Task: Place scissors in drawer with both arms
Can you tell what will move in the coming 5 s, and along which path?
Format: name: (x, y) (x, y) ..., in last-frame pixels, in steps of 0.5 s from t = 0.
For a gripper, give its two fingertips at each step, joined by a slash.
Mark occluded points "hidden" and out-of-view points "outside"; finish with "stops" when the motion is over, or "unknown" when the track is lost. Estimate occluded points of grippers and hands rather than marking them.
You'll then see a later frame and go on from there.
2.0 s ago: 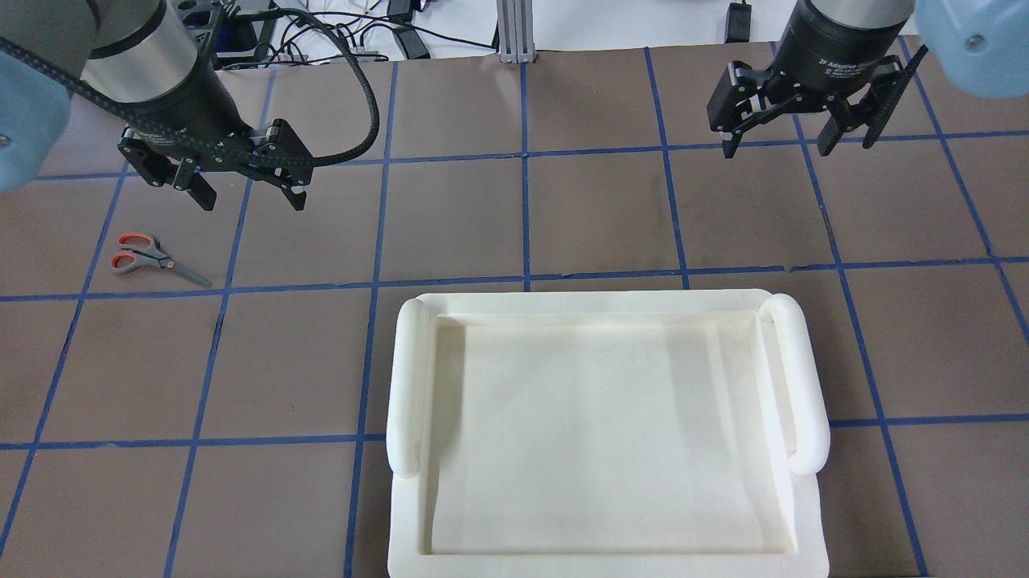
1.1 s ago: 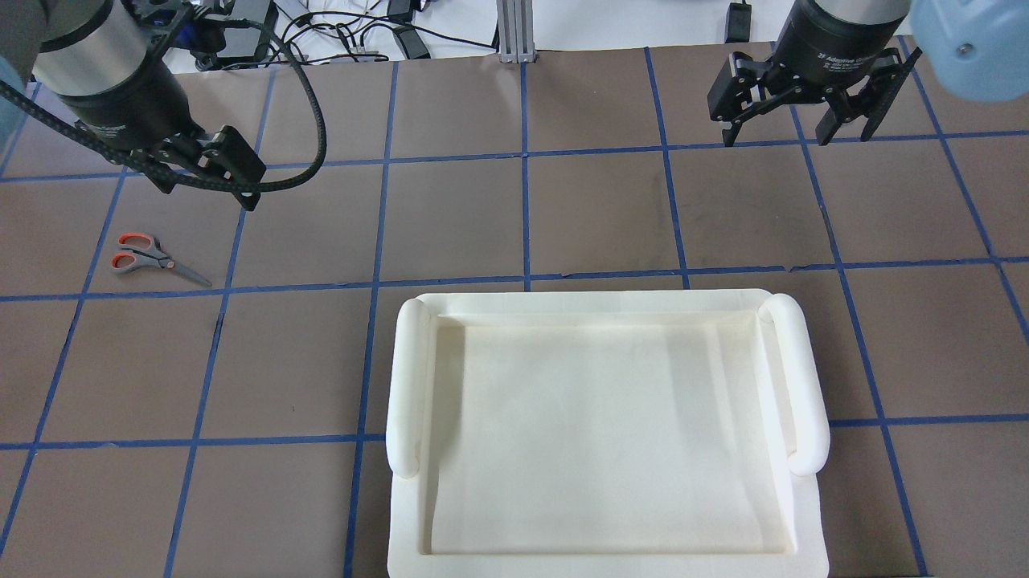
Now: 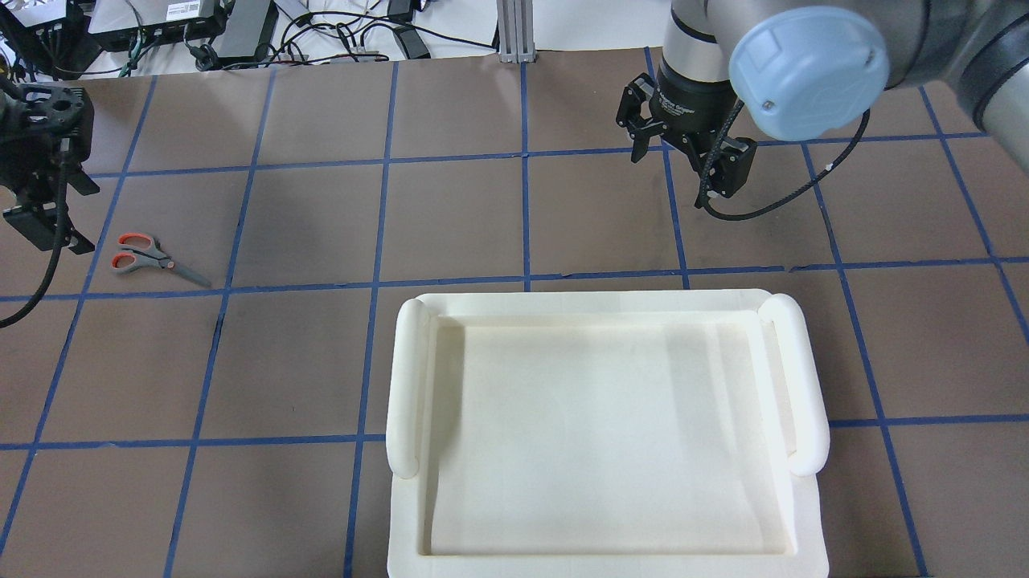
orange-handled scissors: (154, 260) (154, 260) (154, 260) (154, 260) (154, 260) (154, 260) (154, 260) (150, 253) (142, 230) (156, 204) (208, 197)
robot's left gripper: (96, 198)/(92, 251) (123, 187)/(96, 236) (141, 210)/(108, 249) (162, 240)/(130, 277) (165, 242)/(140, 277) (172, 249)/(149, 282) (170, 254)/(155, 276) (165, 253)/(155, 268) (154, 227)/(143, 243) (165, 197)/(156, 216) (223, 187)/(217, 208)
robot's right gripper: (642, 159)/(701, 201) (603, 176)/(645, 222) (573, 203)/(597, 253) (569, 229)/(583, 279) (568, 245)/(575, 294) (573, 260)/(578, 306) (575, 269)/(580, 314) (574, 275)/(580, 318) (574, 279)/(580, 321) (572, 270)/(577, 313) (570, 265)/(574, 307)

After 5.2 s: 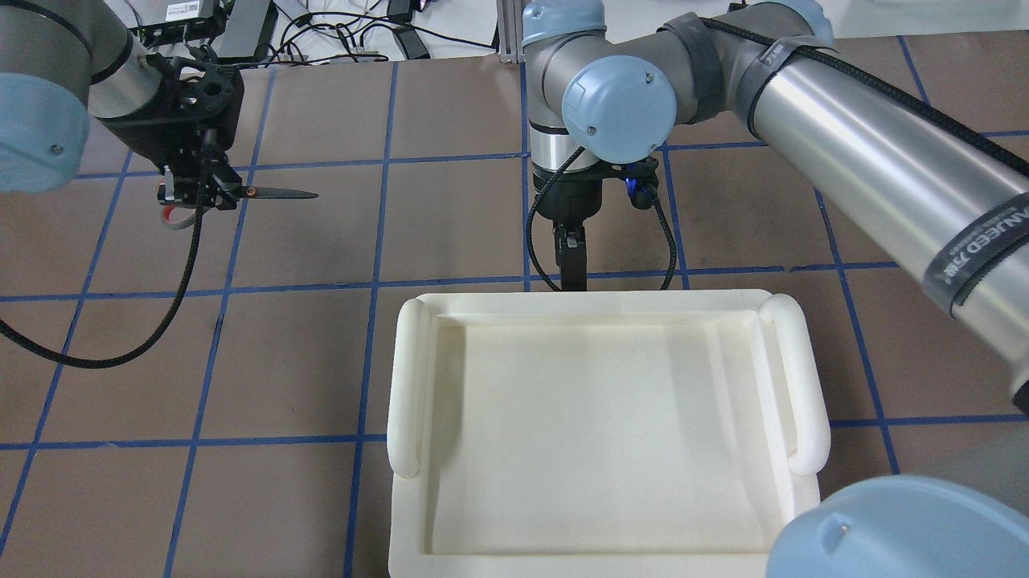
orange-handled scissors: (228, 196) (263, 199) (267, 202) (267, 204) stops
wooden drawer with white handle: hidden hidden hidden hidden hidden hidden (577, 368) (577, 357) (577, 343) (577, 330) (577, 320)
robot's left gripper: (238, 188)/(234, 209) (274, 193)/(273, 213) (277, 194)/(275, 215) (277, 197)/(275, 218) stops
robot's right gripper: (569, 268)/(574, 309) (572, 281)/(576, 321) (572, 289)/(576, 327) (572, 292)/(576, 330) (571, 295)/(576, 333) (567, 287)/(572, 326) (561, 268)/(570, 309) (562, 254)/(574, 295) (561, 239)/(576, 281) (560, 227)/(577, 268) (557, 219)/(577, 259)

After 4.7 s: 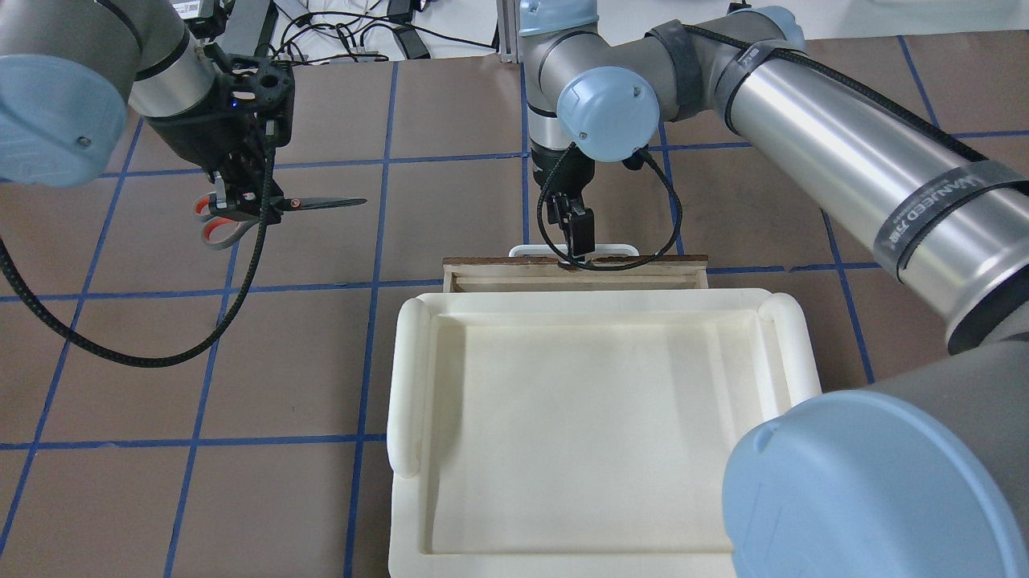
orange-handled scissors: (270, 209) (270, 210) (270, 210) (270, 210) (271, 212) (272, 215) (273, 216) (276, 215) (281, 211) (384, 216) (477, 229)
wooden drawer with white handle: (577, 326) (577, 314) (577, 303) (577, 293) (576, 286) (576, 280) (577, 275) stops
robot's left gripper: (279, 202)/(277, 223) (280, 203)/(278, 224) (280, 203)/(278, 224) (279, 202)/(278, 223) (280, 204)/(278, 225) (281, 208)/(279, 229) (280, 208)/(278, 229) (282, 210)/(280, 231) (285, 205)/(283, 226) (390, 203)/(387, 225) (484, 221)/(480, 242)
robot's right gripper: (558, 223)/(577, 264) (558, 212)/(578, 251) (561, 202)/(582, 241) (561, 192)/(583, 231) (559, 186)/(582, 225) (558, 182)/(581, 220) (558, 175)/(581, 214) (562, 167)/(586, 206) (582, 135)/(618, 174) (649, 95)/(716, 120) (718, 82)/(804, 84)

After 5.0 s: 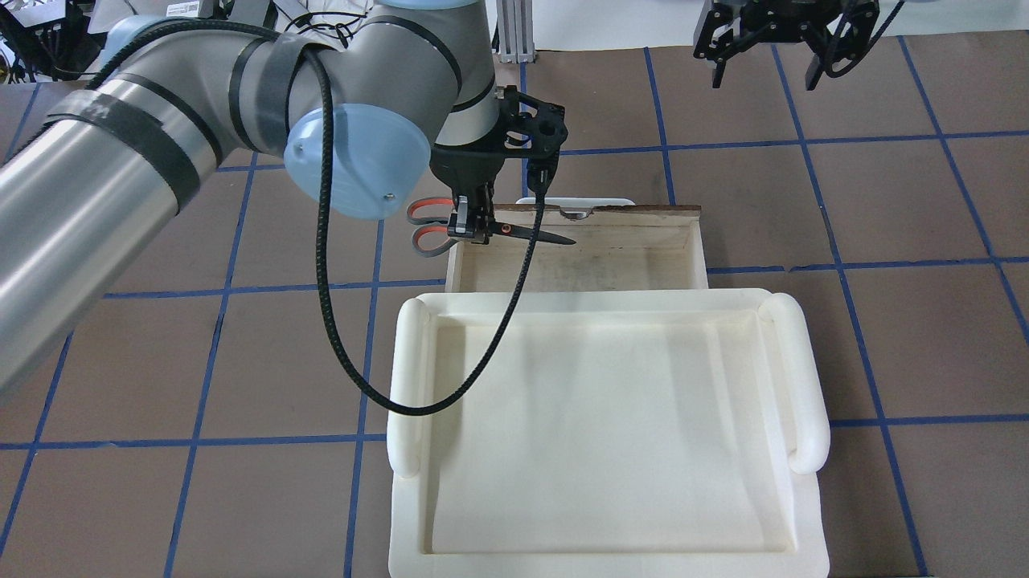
orange-handled scissors: (481, 230) (531, 243) (540, 259) (544, 275) (546, 287) stops
robot's left gripper: (487, 221)/(483, 242) (538, 235)/(537, 256) (551, 250)/(551, 270) (554, 272)/(554, 292) (553, 281)/(552, 301) (551, 283)/(551, 305) (554, 271)/(555, 311) (543, 232)/(546, 275) (419, 154)/(441, 200) (276, 151)/(324, 191) (241, 179)/(317, 195)
robot's right gripper: (719, 82)/(805, 84) (707, 99)/(791, 98) (702, 120)/(787, 114) (703, 123)/(788, 116) (703, 124)/(787, 117) (702, 125)/(786, 119) (702, 126)/(787, 120) (704, 135)/(789, 127) (707, 145)/(793, 137) (707, 158)/(793, 150) (708, 160)/(793, 152)

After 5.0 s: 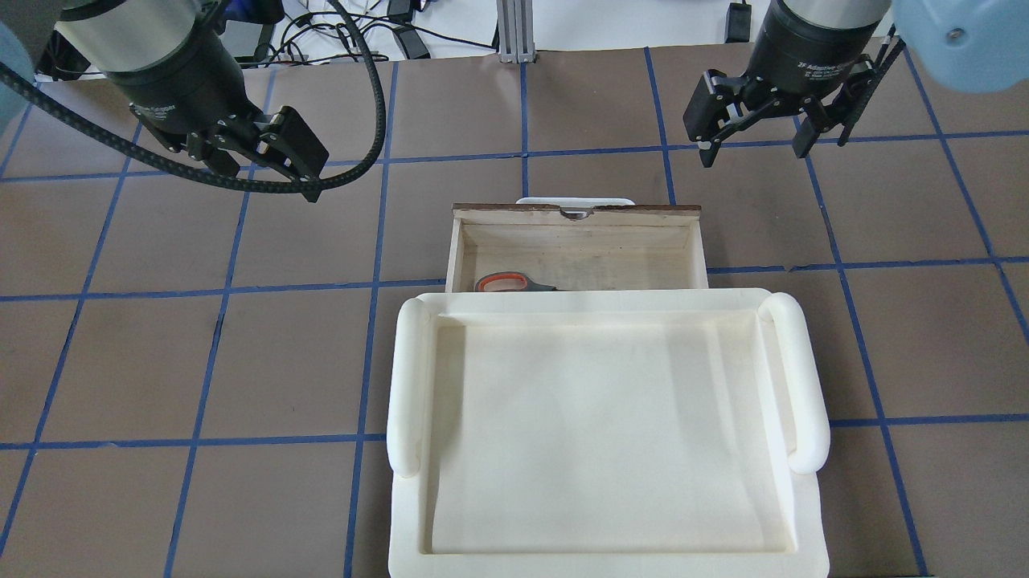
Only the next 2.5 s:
robot's left gripper: (240, 181)/(317, 196) (238, 206)/(319, 209) (232, 207)/(315, 211) (239, 214)/(321, 214) stops

